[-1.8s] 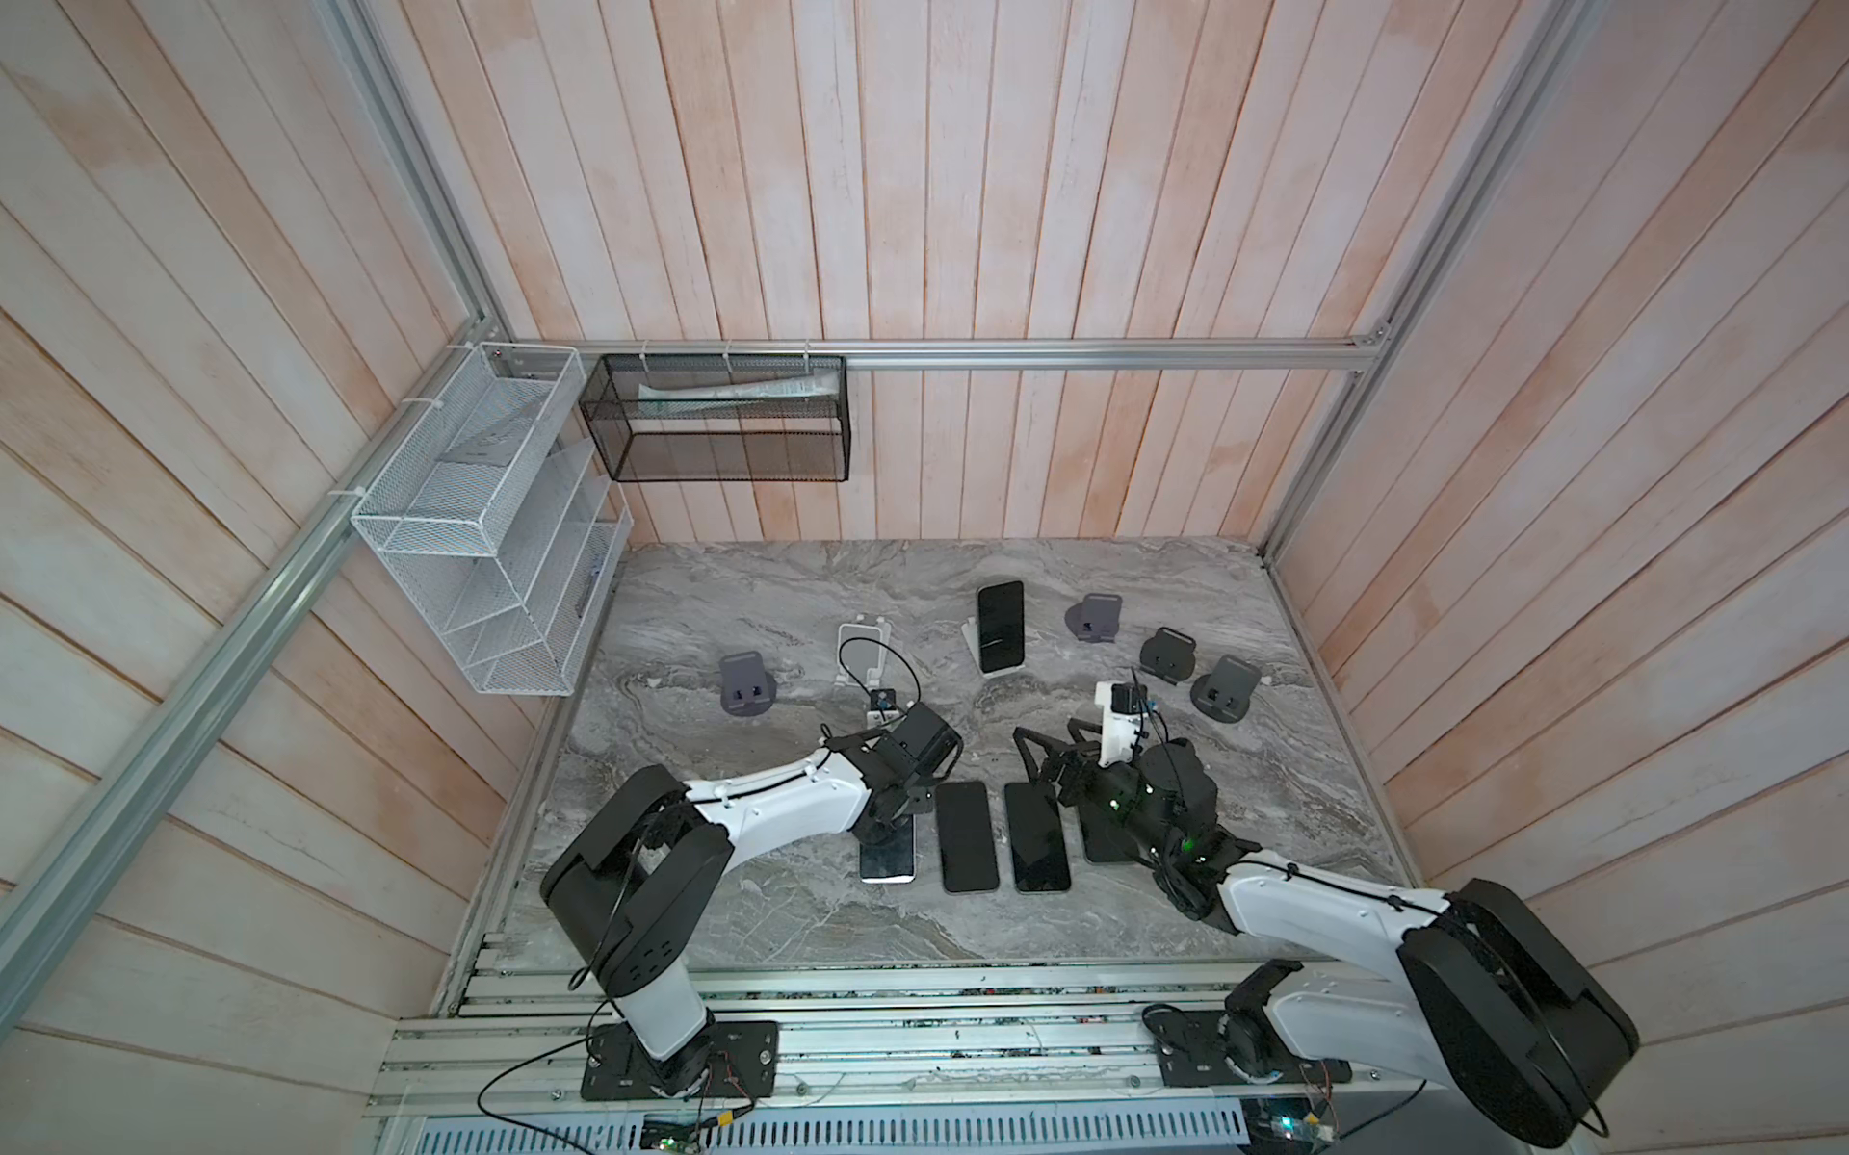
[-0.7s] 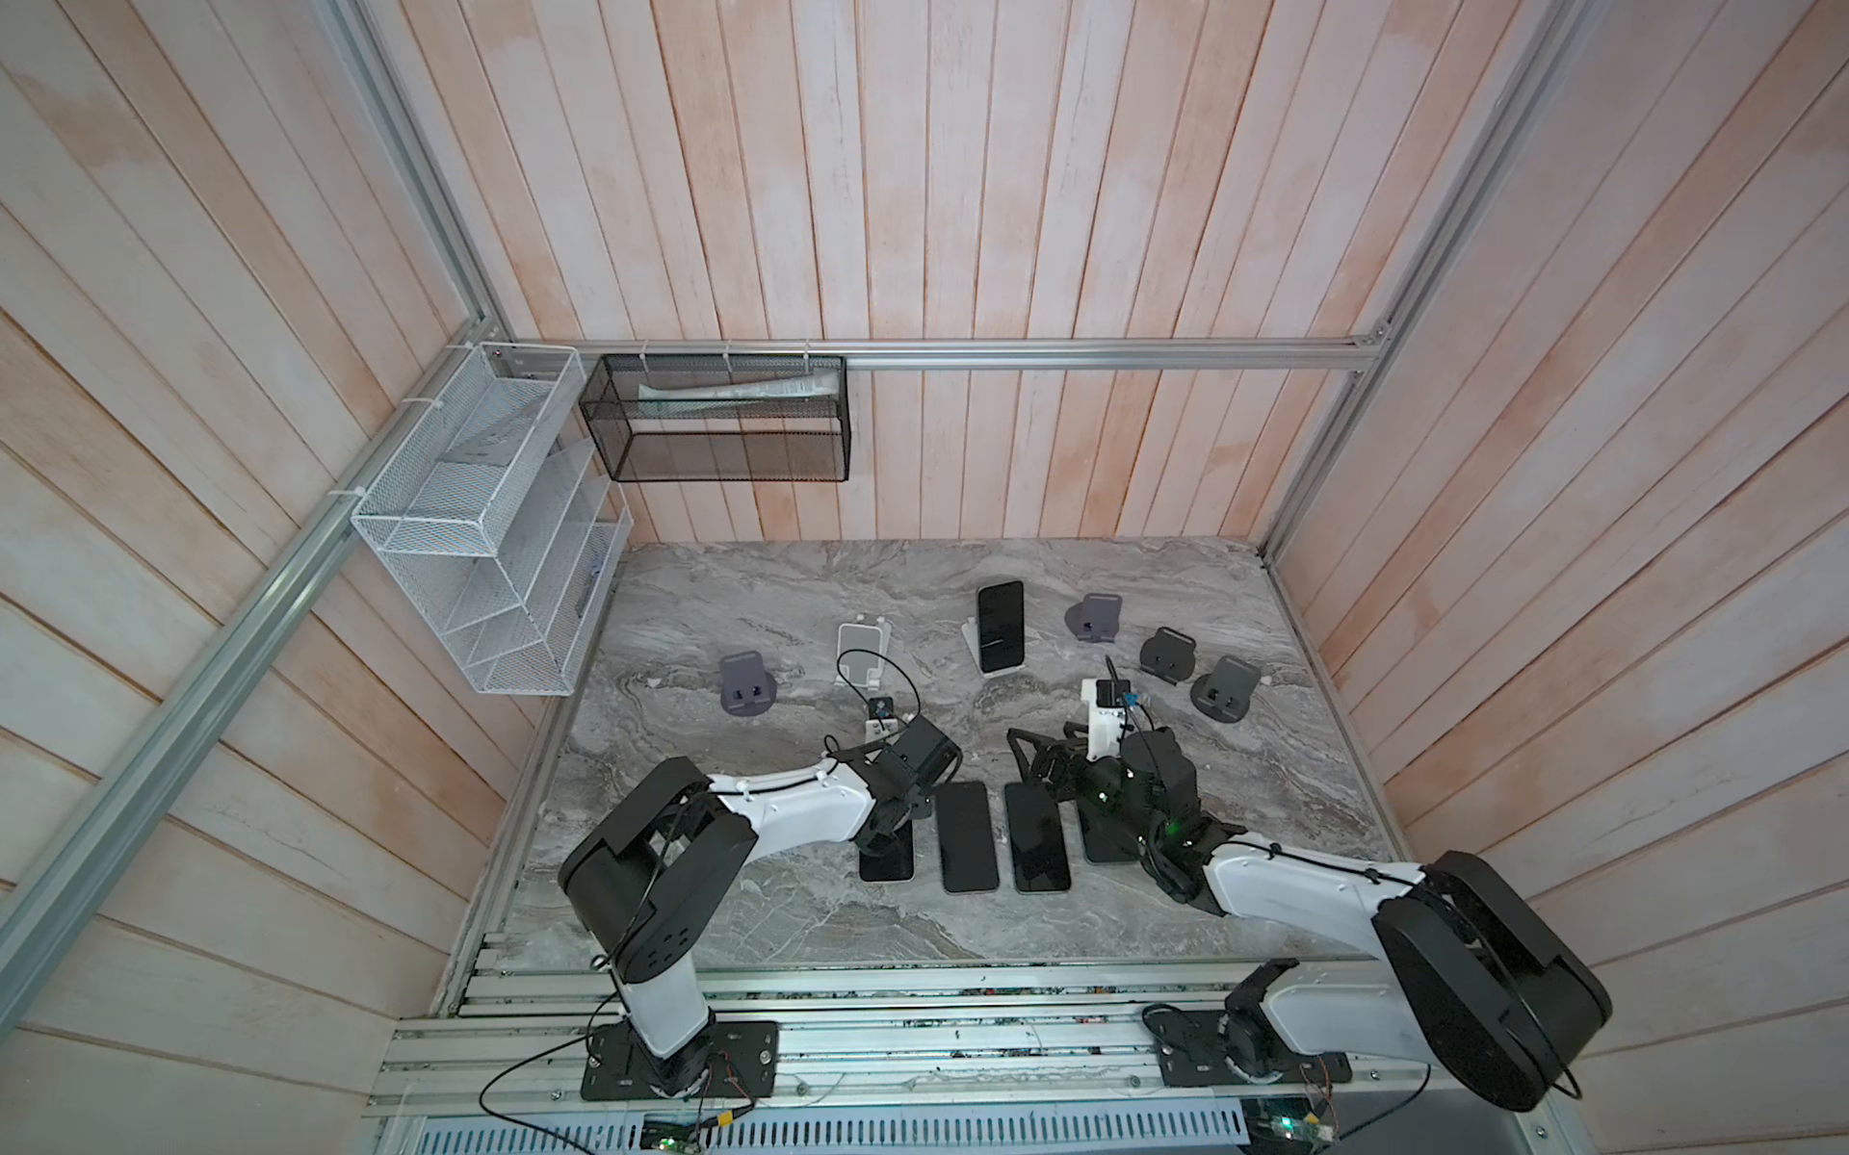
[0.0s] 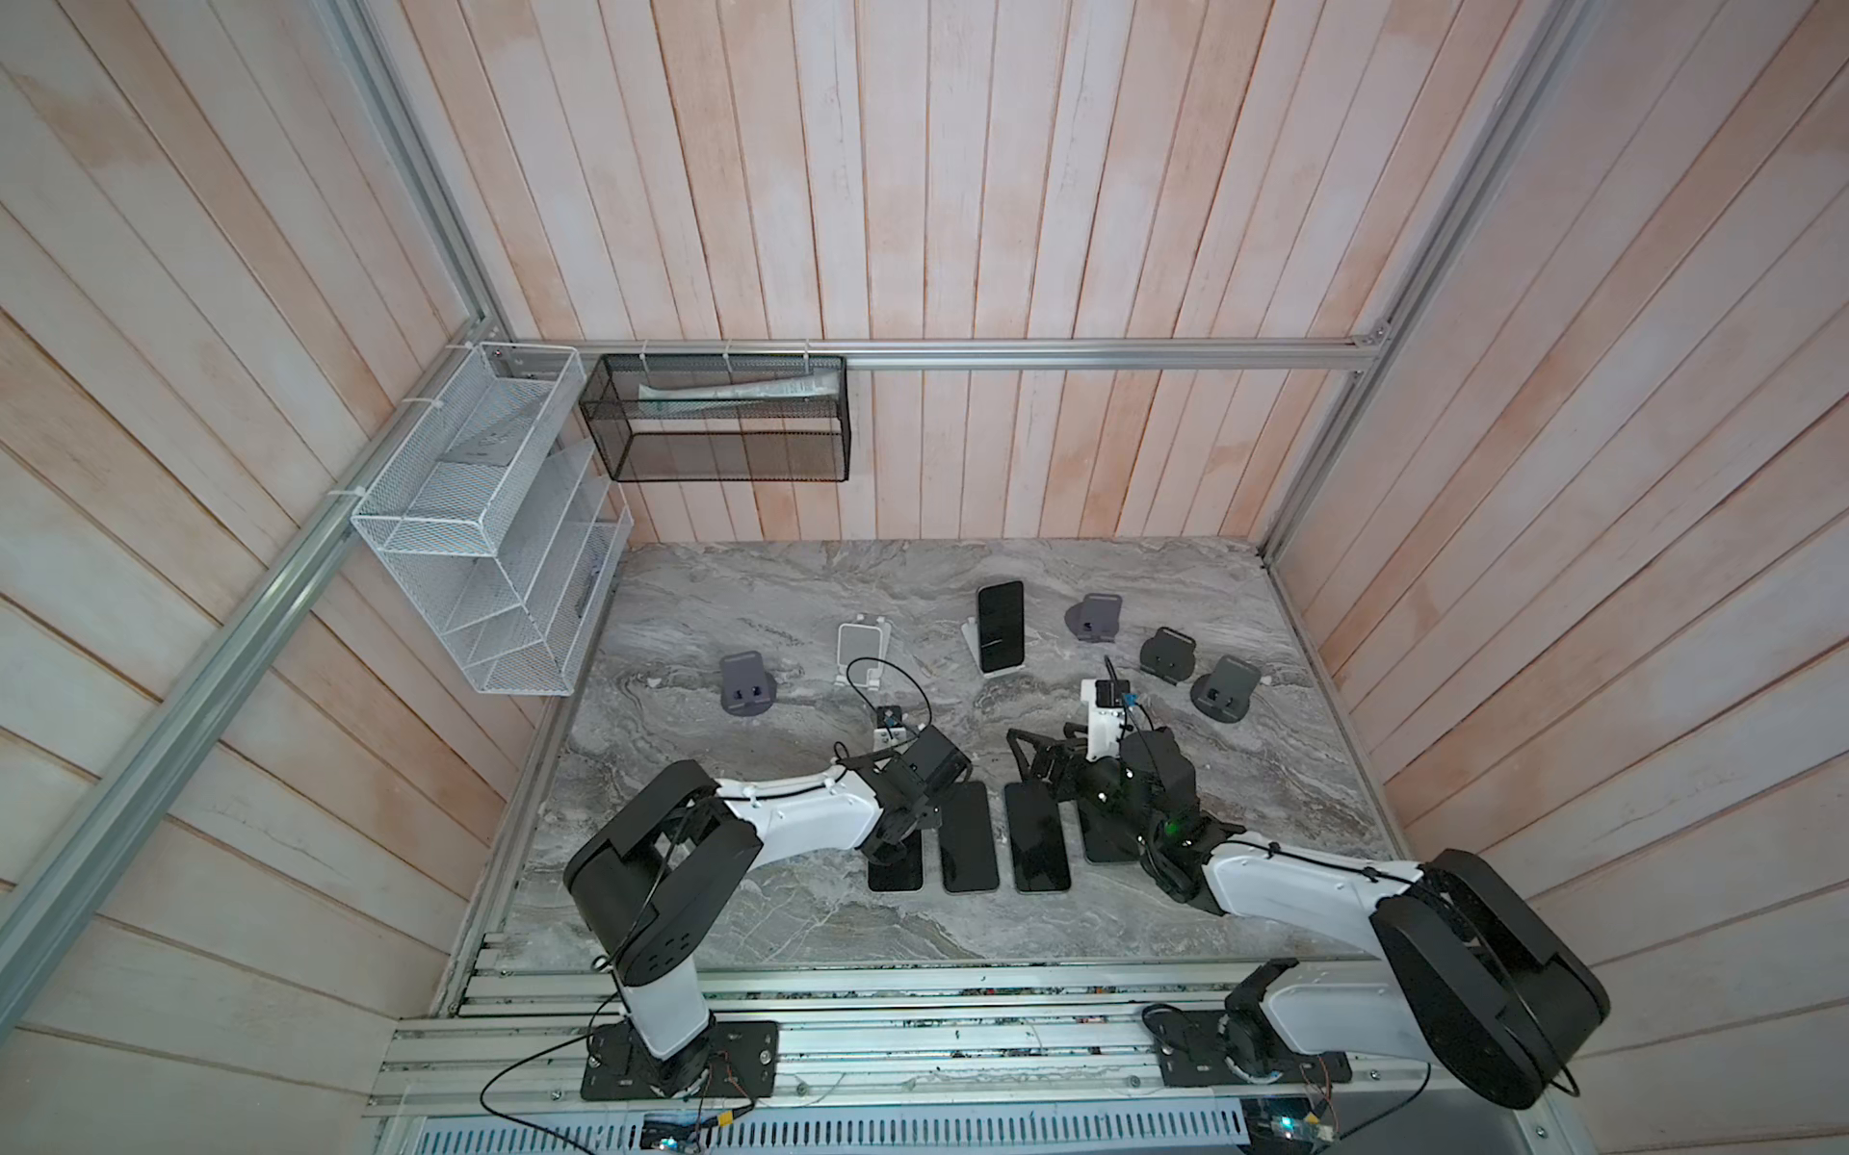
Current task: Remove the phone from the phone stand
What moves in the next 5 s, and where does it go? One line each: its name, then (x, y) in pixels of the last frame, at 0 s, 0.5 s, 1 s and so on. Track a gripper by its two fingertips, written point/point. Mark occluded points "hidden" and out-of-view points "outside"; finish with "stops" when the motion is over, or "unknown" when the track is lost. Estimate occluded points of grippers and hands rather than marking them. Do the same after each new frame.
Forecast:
robot's left gripper: (870, 797)/(922, 795) (870, 801)/(921, 798) (869, 801)/(921, 798) (868, 800)/(923, 797) (863, 756)/(928, 754) (769, 621)/(861, 612) (756, 604)/(841, 596) (797, 613)/(870, 612) (797, 611)/(863, 604) (795, 610)/(857, 600) (787, 608)/(846, 595)
robot's right gripper: (1010, 733)/(1063, 728) (1010, 733)/(1063, 728) (1010, 734)/(1062, 729) (1010, 734)/(1062, 729) (1012, 731)/(1065, 725) (1031, 711)/(1090, 715) (986, 622)/(1050, 611) (972, 571)/(1031, 555) (972, 581)/(1027, 568) (971, 585)/(1024, 575) (963, 599)/(1011, 588)

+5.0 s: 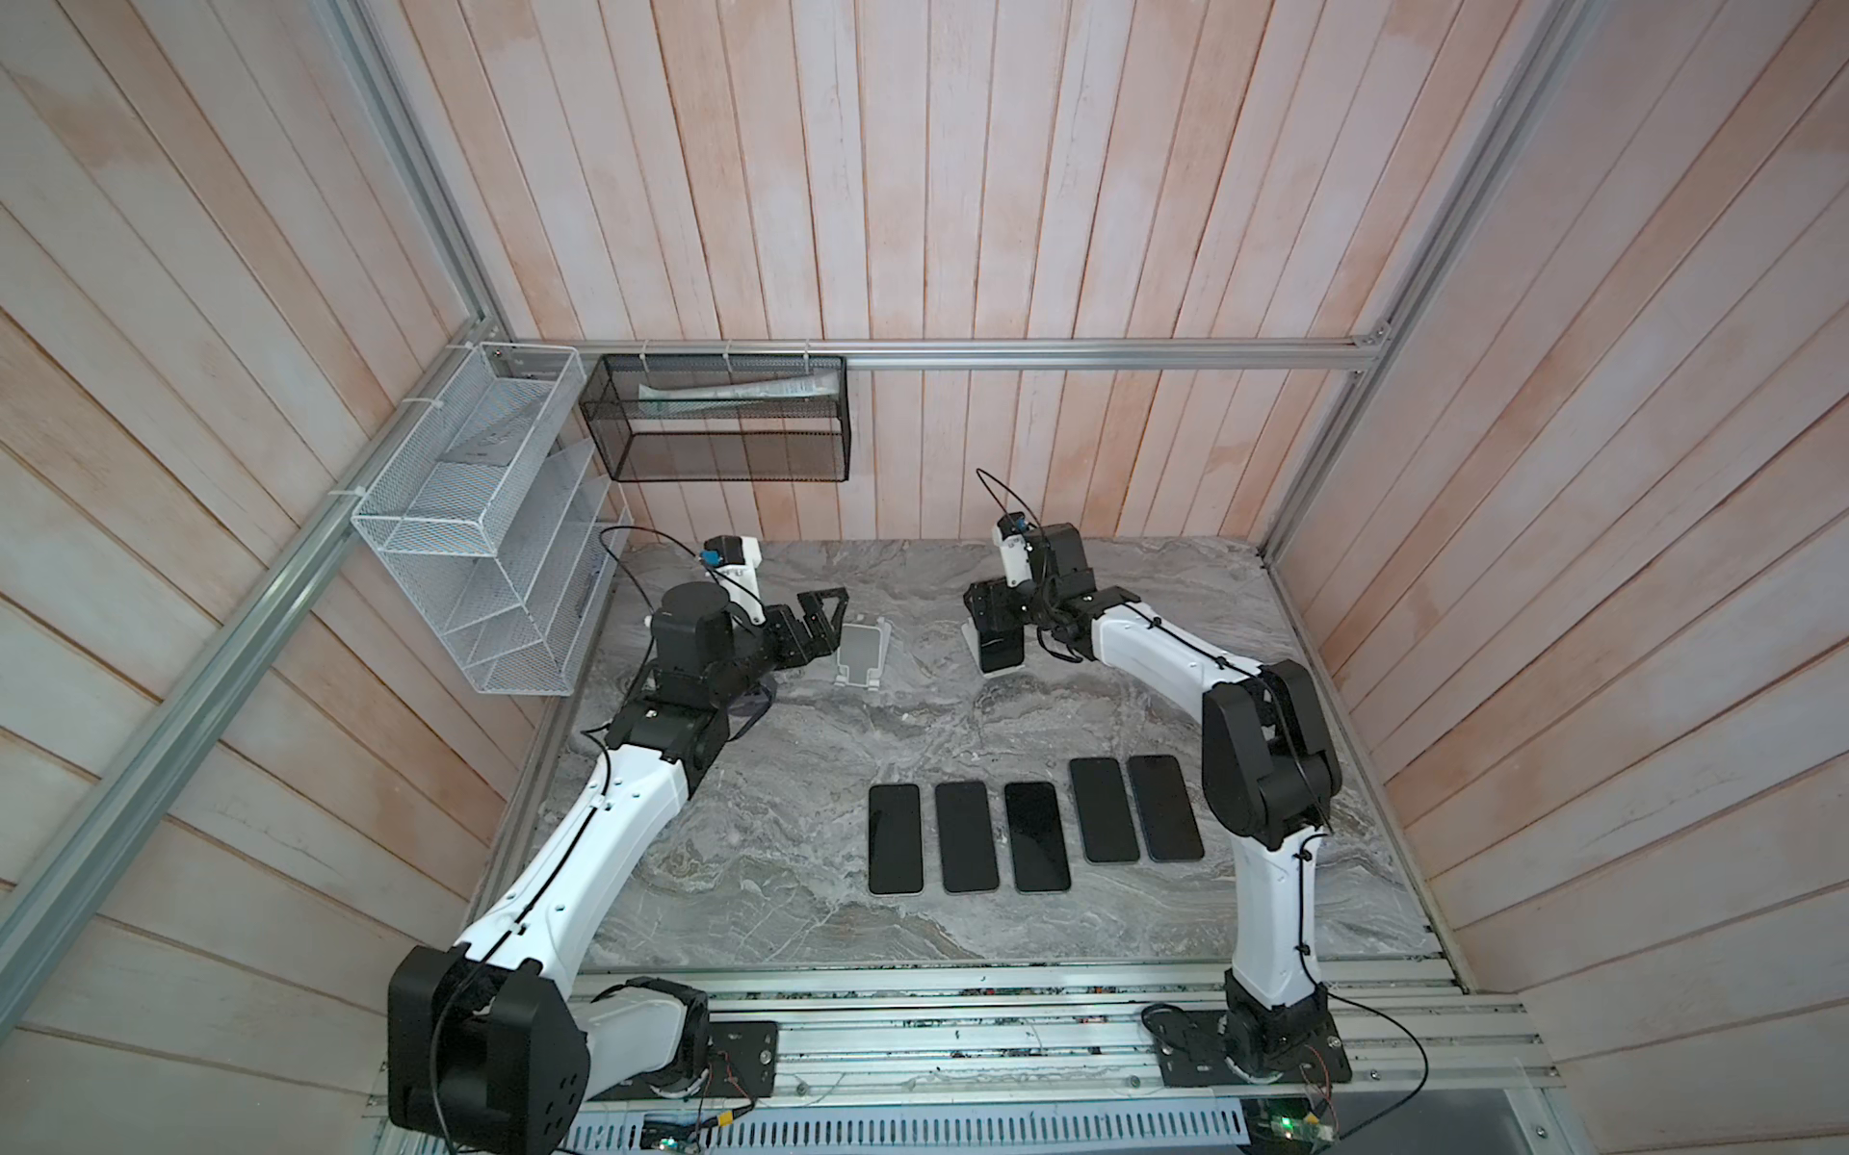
black smartphone: (1000, 627) (993, 629) (993, 619) (947, 654) (859, 724) (829, 783) (820, 807) (821, 822) stops
robot's left gripper: (787, 608)/(846, 595) (784, 609)/(841, 594) (769, 608)/(826, 589) (701, 618)/(756, 585) (670, 616)/(722, 577) (653, 626)/(706, 582) stops
robot's right gripper: (963, 599)/(1011, 588) (964, 600)/(1006, 589) (967, 589)/(1012, 579) (926, 617)/(977, 609) (832, 686)/(887, 679) (798, 749)/(853, 745) (794, 770)/(849, 769) (798, 780)/(849, 780) (805, 783)/(848, 785) (795, 778)/(844, 780) (821, 755)/(876, 750)

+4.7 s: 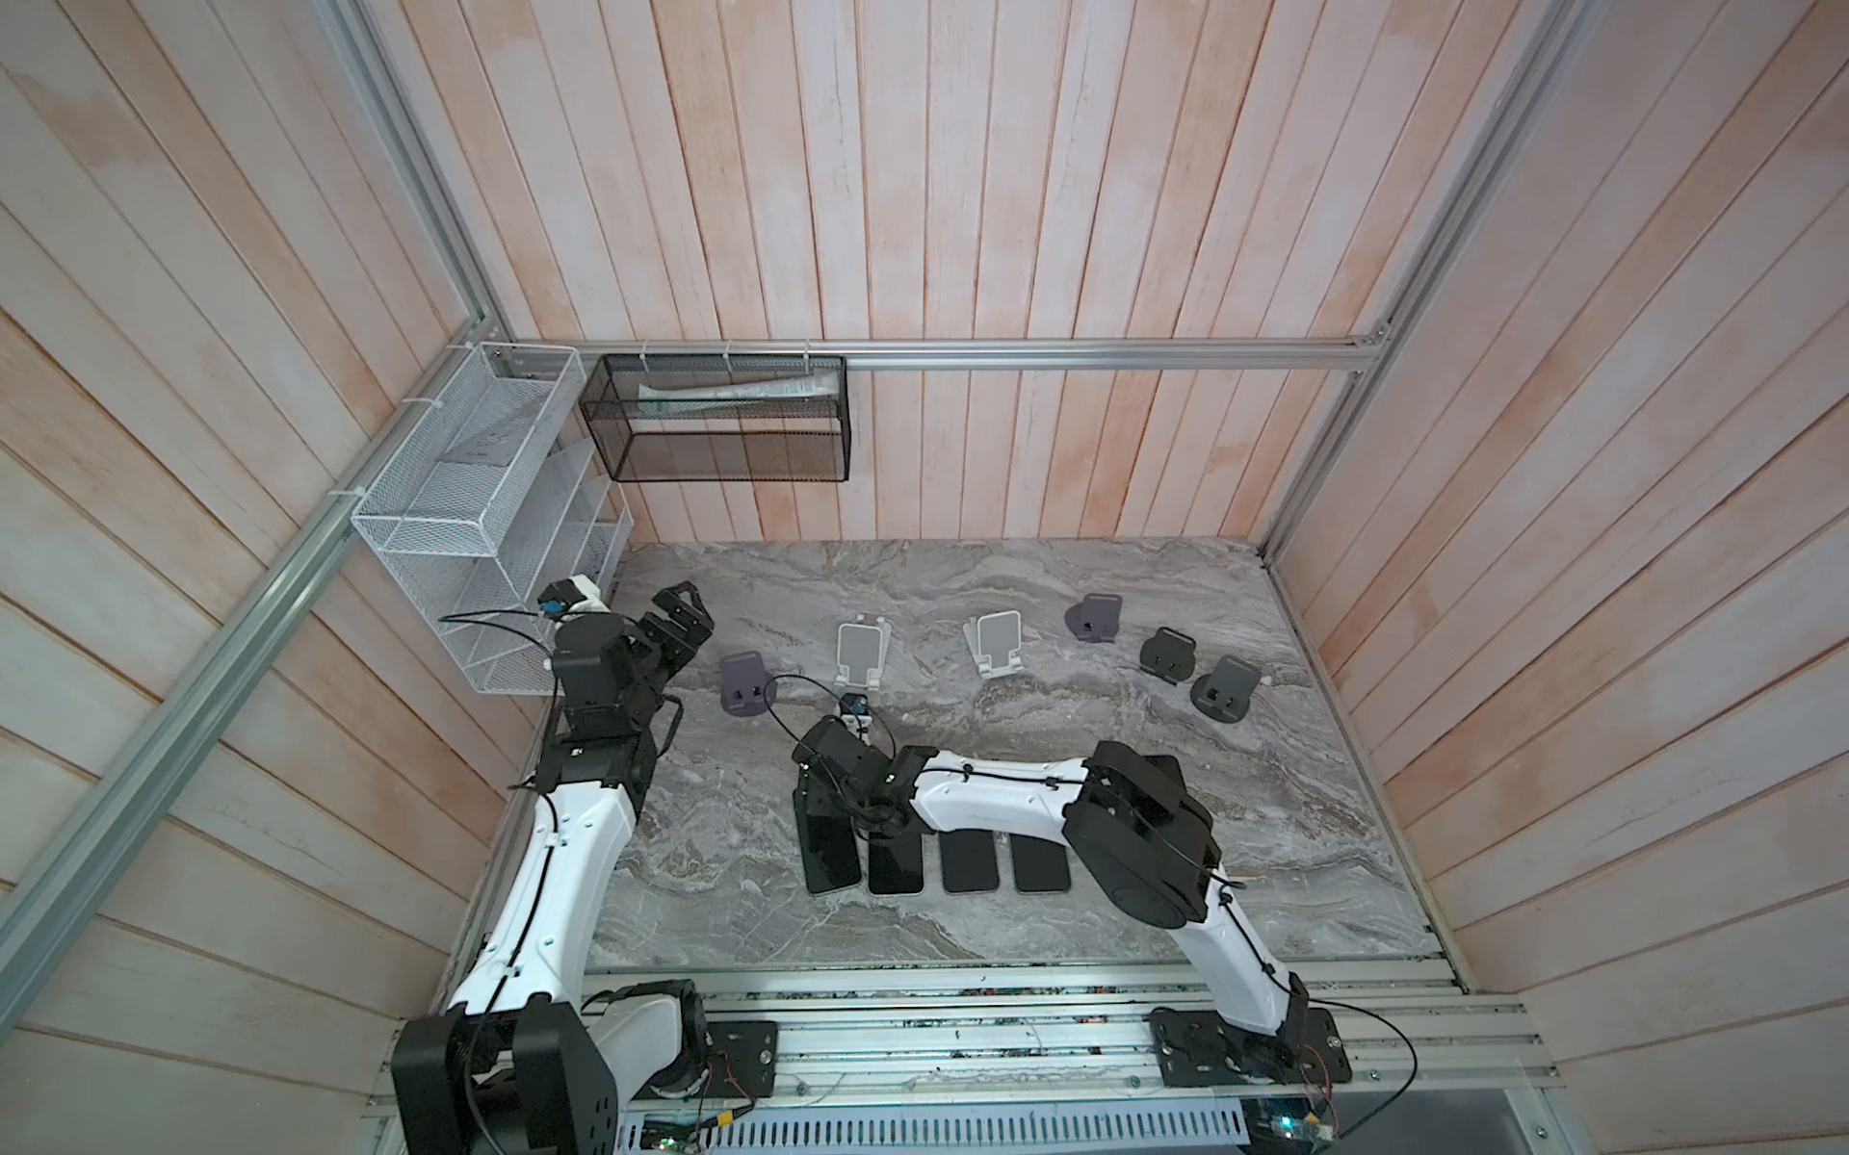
robot's left gripper: (644, 635)/(692, 587) (669, 620)/(727, 581) (702, 698)/(775, 695) (695, 715)/(766, 717) (671, 702)/(741, 695) stops
robot's right gripper: (800, 781)/(851, 783) (866, 707)/(925, 693) (1007, 727)/(1081, 703) (1100, 688)/(1175, 687) (1150, 666)/(1230, 664) (1158, 711)/(1231, 707) (1190, 696)/(1262, 708) stops

